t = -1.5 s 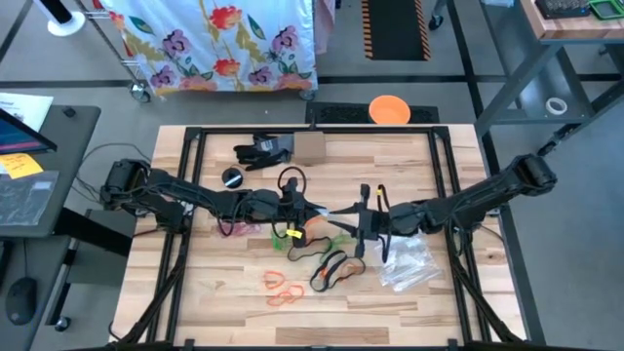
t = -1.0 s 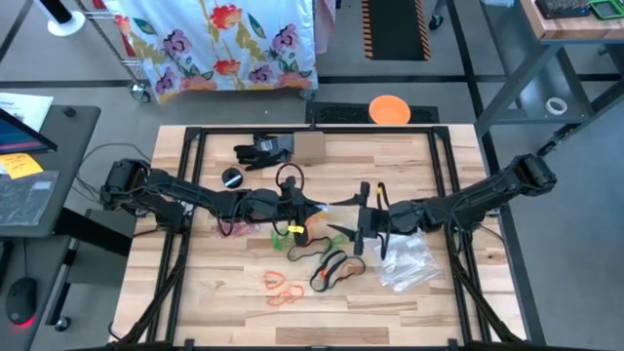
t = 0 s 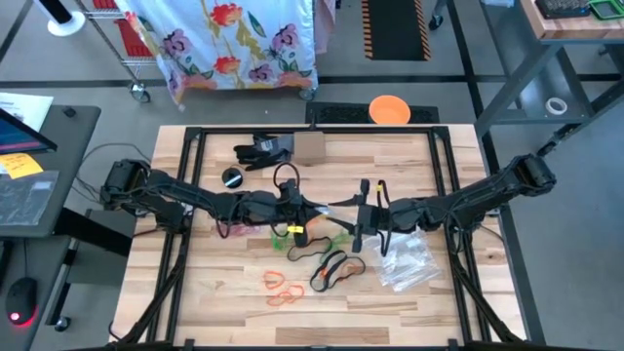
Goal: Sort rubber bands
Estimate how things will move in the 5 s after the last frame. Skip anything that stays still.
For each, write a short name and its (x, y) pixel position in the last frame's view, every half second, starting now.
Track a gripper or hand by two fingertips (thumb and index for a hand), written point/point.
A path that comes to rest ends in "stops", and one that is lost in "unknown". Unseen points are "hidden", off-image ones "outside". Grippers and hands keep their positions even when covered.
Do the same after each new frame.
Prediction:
clear zip bag with yellow rubber bands: (320, 216) (321, 218) (321, 220) (321, 221) (320, 222) (319, 221) (318, 223) (319, 225) (321, 227) (324, 230) (325, 231)
robot's left gripper: (328, 209)/(328, 209) (328, 210)/(328, 210) (328, 211)/(328, 211) (325, 212)/(326, 219) (326, 212)/(327, 219) (323, 213)/(323, 213) (323, 216)/(323, 216) (324, 217)/(324, 217) (321, 216)/(322, 223) stops
robot's right gripper: (326, 216)/(328, 204) (327, 215)/(328, 206) (327, 211)/(327, 211) (328, 213)/(328, 213) (328, 213)/(328, 213) (328, 215)/(328, 212) (327, 220)/(330, 201) (327, 219)/(327, 215) (329, 219)/(329, 219) (332, 224)/(332, 224) (331, 224)/(331, 224)

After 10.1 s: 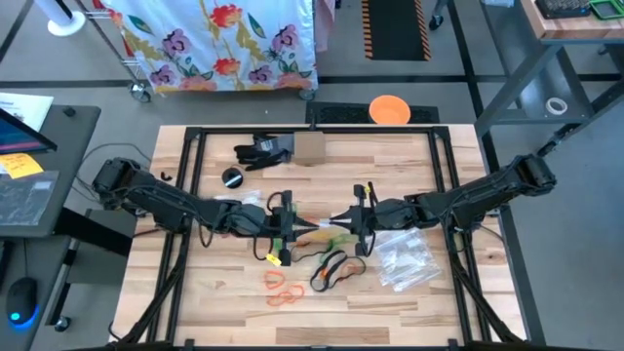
robot's left gripper: (318, 227)/(318, 228) (321, 213)/(322, 226) (322, 214)/(322, 226) (322, 215)/(323, 226) (329, 217)/(329, 228) (328, 216)/(328, 221) (328, 221)/(328, 221) (329, 225)/(329, 225) (330, 227)/(330, 227) (319, 226)/(319, 226) (313, 222)/(313, 222)

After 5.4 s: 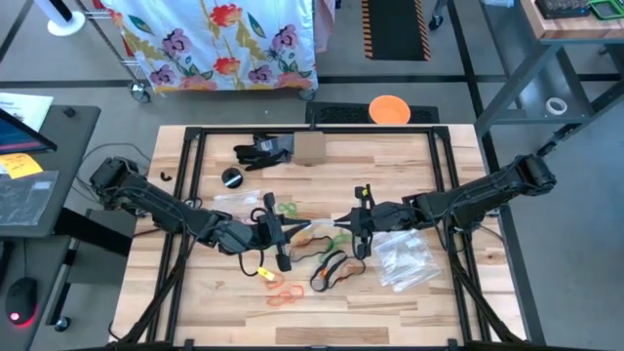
clear zip bag with yellow rubber bands: (313, 230) (310, 227) (305, 226) (303, 224) (306, 219) (306, 221) (309, 221) (311, 222) stops
human hand: outside outside outside outside outside outside outside (592, 46)/(595, 33) (573, 11)/(569, 3) outside outside
robot's left gripper: (310, 221)/(310, 221) (308, 217)/(308, 217) (299, 217)/(299, 217) (297, 215)/(297, 215) (300, 208)/(300, 208) (300, 209)/(300, 209) (298, 201)/(301, 211) (321, 212)/(323, 226) (322, 205)/(325, 217) (321, 201)/(323, 209) (322, 207)/(322, 207)
robot's right gripper: (334, 223)/(334, 222) (329, 221)/(330, 210) (349, 206)/(353, 194) (347, 204)/(345, 196) (330, 214)/(328, 205) (324, 214)/(324, 214) (328, 216)/(328, 216) (328, 214)/(328, 214) (330, 216)/(330, 216) (330, 216)/(330, 216) (330, 212)/(331, 205)

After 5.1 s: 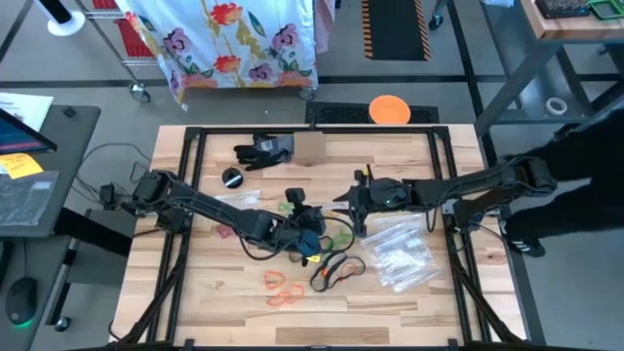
clear zip bag with yellow rubber bands: (314, 222) (282, 232) (250, 241) (247, 238) stops
robot's left gripper: (320, 206)/(320, 206) (272, 224)/(272, 224) (242, 232)/(242, 232) (241, 210)/(241, 210) (244, 207)/(248, 212) (289, 229)/(291, 237) (313, 216)/(314, 223) (312, 206)/(313, 214) (315, 204)/(315, 212) stops
robot's right gripper: (332, 210)/(333, 202) (346, 212)/(347, 201) (344, 209)/(345, 199) (344, 208)/(345, 197) (344, 212)/(345, 201) (365, 220)/(367, 210) (366, 233)/(368, 224) (371, 237)/(373, 228) (371, 226)/(373, 218) (396, 221)/(400, 215) (382, 218)/(386, 212)

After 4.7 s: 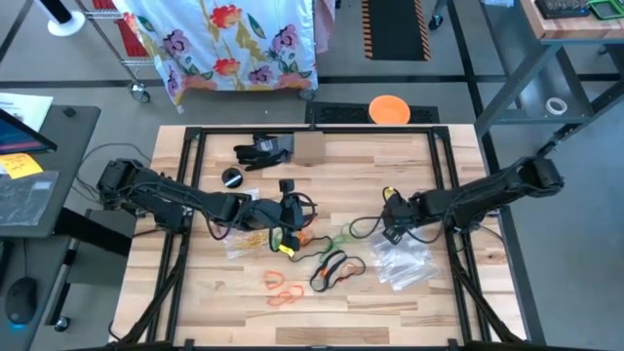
empty clear zip bag: (401, 250) (395, 242) (379, 232) (373, 246) (368, 261) (365, 277) (360, 279) (362, 282) stops
robot's left gripper: (317, 205)/(317, 213) (317, 207)/(318, 215) (319, 215)/(319, 223) (318, 245)/(314, 252) (335, 241)/(332, 250) (336, 250)/(332, 258) (335, 254)/(332, 262) (342, 250)/(339, 258) (344, 256)/(341, 264) stops
robot's right gripper: (393, 224)/(397, 218) (376, 212)/(377, 210) (368, 200)/(368, 200) (370, 232)/(370, 232) (370, 247)/(370, 247) (359, 265)/(359, 265) (363, 268)/(363, 268) (364, 268)/(364, 268) (367, 274)/(367, 274) (367, 275)/(367, 275) (364, 267)/(364, 267)

